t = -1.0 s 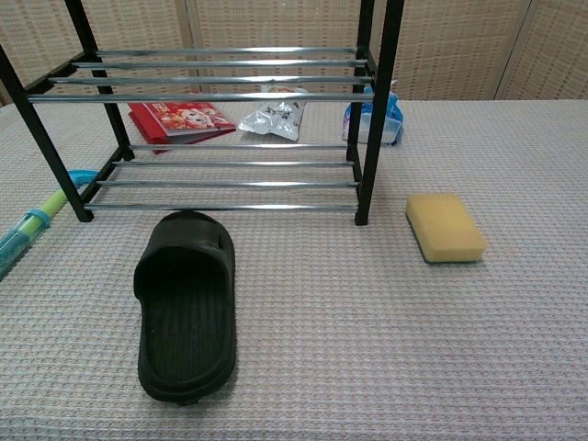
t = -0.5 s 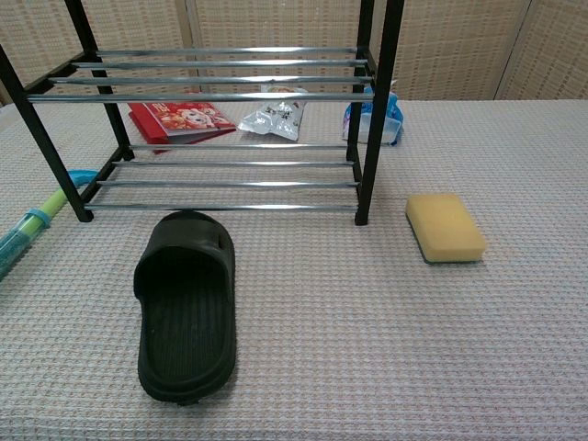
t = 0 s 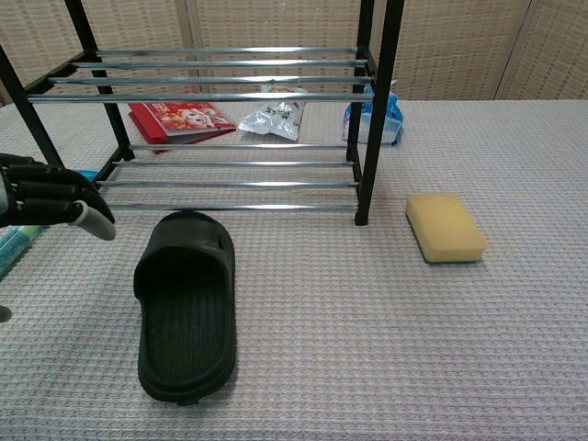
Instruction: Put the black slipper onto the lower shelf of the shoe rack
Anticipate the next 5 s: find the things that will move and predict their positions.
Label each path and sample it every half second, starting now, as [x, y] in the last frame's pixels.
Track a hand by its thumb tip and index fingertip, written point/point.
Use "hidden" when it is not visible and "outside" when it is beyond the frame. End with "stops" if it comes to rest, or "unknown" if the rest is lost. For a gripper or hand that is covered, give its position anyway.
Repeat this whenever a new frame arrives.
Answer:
black slipper: [187, 307] [187, 307] [187, 309] [187, 307] [188, 316] [187, 310] [186, 273] [206, 216] [215, 188] [209, 171] [203, 169]
silver robot hand: [7, 315]/[110, 234] [88, 338]/[220, 302] [140, 357]/[269, 334] [127, 355]/[240, 330] [135, 370]/[244, 344] [132, 364]/[240, 339] [130, 327]/[234, 300] [165, 267]/[256, 245] [181, 237]/[264, 214] [179, 218]/[258, 195] [169, 212]/[249, 191]

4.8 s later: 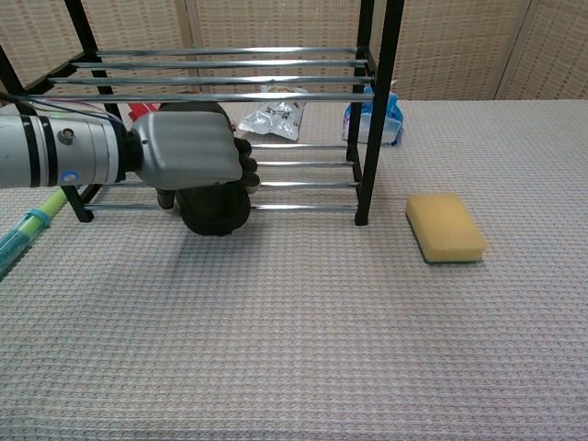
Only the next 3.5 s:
black slipper: [204, 164] [202, 175] [201, 179] [201, 179] [194, 178] [188, 177] stops
silver robot hand: [174, 210]/[253, 190] [163, 215]/[243, 193] [159, 228]/[244, 202] [157, 236]/[245, 209] [139, 244]/[227, 208] [101, 254]/[190, 205] [9, 272]/[99, 193] outside

